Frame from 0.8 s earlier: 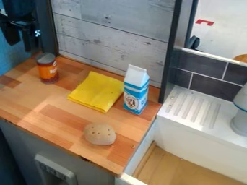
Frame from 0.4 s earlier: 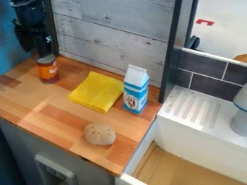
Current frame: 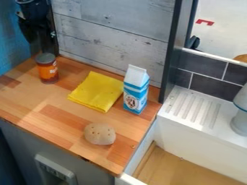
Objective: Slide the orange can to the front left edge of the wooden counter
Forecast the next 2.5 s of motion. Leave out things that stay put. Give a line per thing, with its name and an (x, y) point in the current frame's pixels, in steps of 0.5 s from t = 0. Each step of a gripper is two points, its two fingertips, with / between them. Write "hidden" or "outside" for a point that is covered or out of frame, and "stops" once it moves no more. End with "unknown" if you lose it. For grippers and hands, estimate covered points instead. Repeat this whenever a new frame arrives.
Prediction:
orange can: (47, 68) (47, 68) (49, 70) (37, 81) (22, 92) (19, 93)
black robot gripper: (34, 48)/(49, 56) (43, 52)/(59, 56) (47, 58)/(64, 63) (32, 70)/(51, 77) (16, 80)/(34, 88) (14, 78)/(31, 87)

